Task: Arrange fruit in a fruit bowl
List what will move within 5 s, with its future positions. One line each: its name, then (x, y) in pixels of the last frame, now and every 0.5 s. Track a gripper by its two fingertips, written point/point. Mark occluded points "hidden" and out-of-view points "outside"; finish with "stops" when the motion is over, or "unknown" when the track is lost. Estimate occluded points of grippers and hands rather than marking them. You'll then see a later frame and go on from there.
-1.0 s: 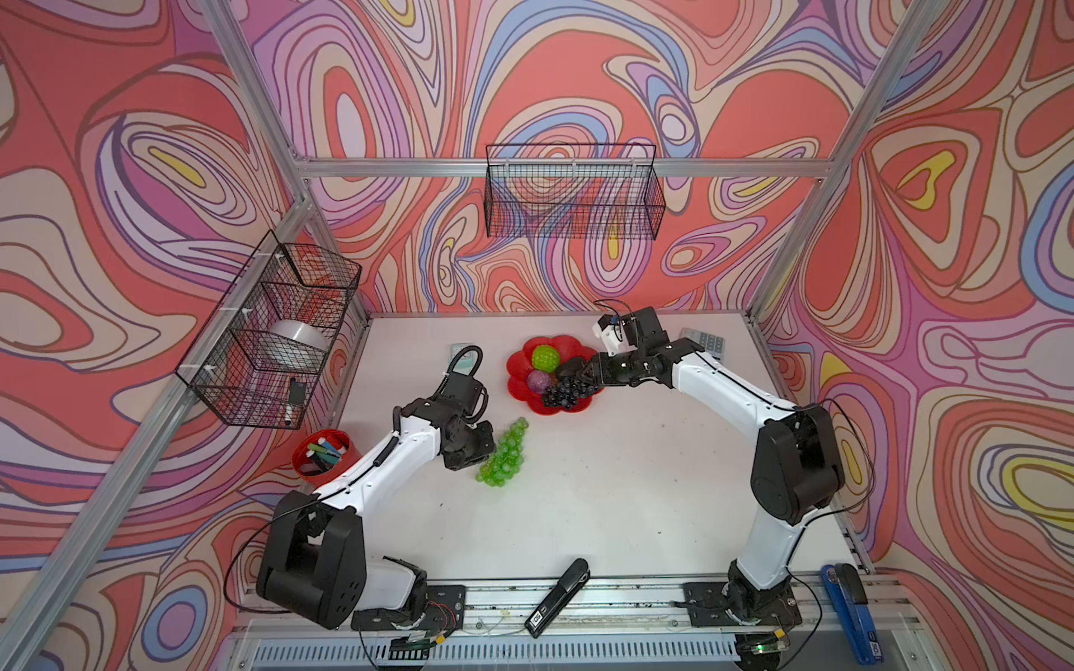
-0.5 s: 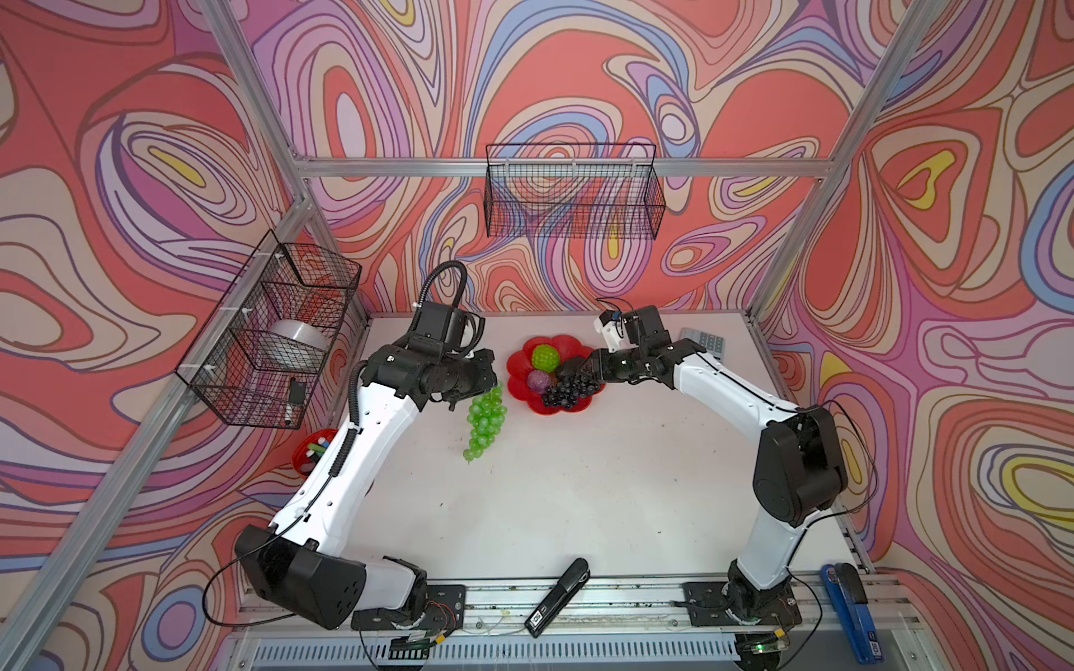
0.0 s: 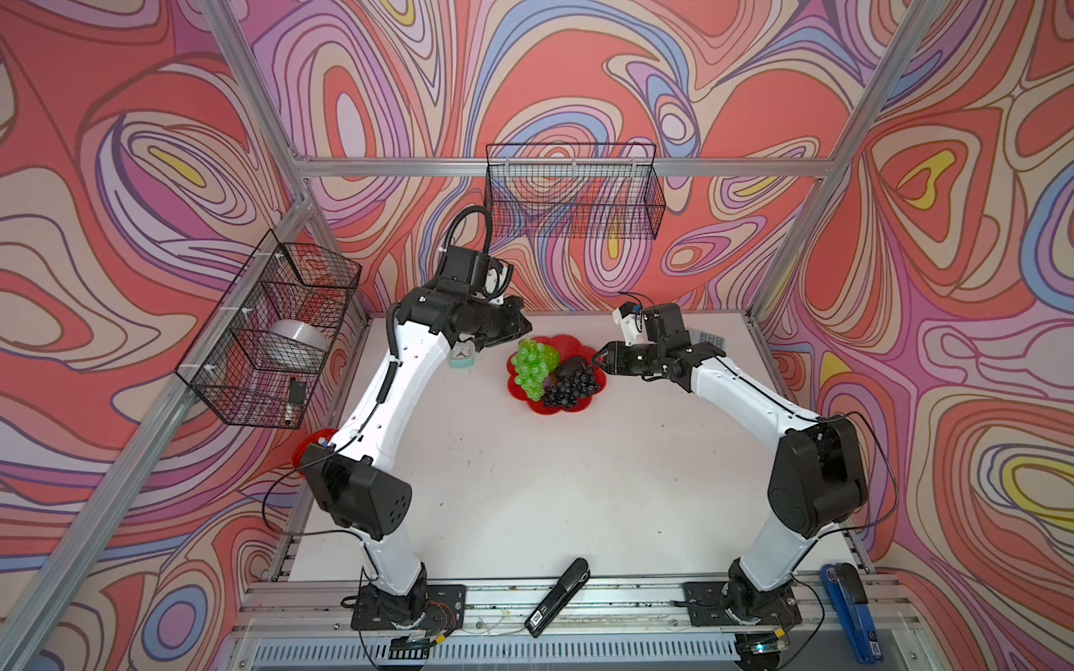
robot's left gripper: (530, 329)/(531, 329) (542, 332)/(542, 332) (545, 341)/(546, 341) (547, 346)/(548, 346) (545, 354)/(545, 354) (536, 354)/(536, 354) (532, 341)/(533, 341) (531, 339)/(531, 339) (533, 342)/(533, 342) (541, 344)/(541, 344) (545, 345)/(546, 344)
robot's right gripper: (592, 359)/(603, 360) (599, 361)/(610, 362) (602, 363)/(612, 364) (602, 364)/(612, 365) (602, 365)/(612, 366) (601, 374)/(611, 375) stops

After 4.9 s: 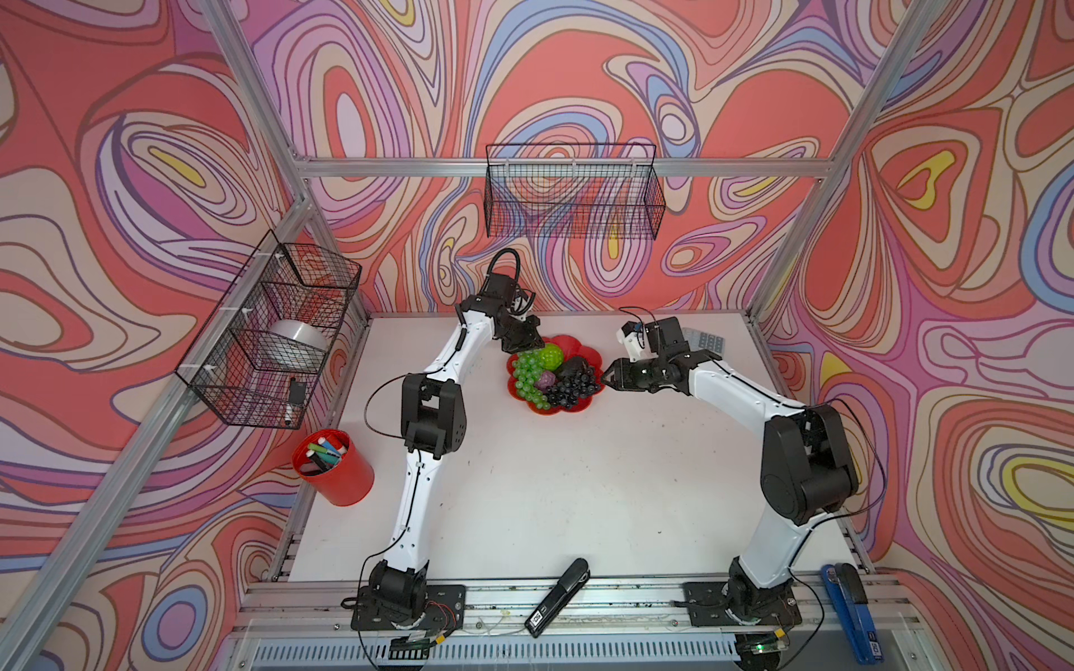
robot's left gripper: (545, 345)/(545, 345) (543, 349)/(545, 349) (536, 351)/(551, 348) (522, 353)/(542, 349) (468, 398)/(504, 393) (423, 421)/(466, 422) (416, 418)/(457, 418) (409, 411)/(449, 408) stops
robot's right gripper: (601, 379)/(611, 380) (600, 382)/(610, 382) (595, 377)/(606, 377) (606, 359)/(620, 358) (628, 352)/(667, 349) (668, 365)/(711, 363) (672, 393)/(712, 394) (677, 389)/(716, 392) stops

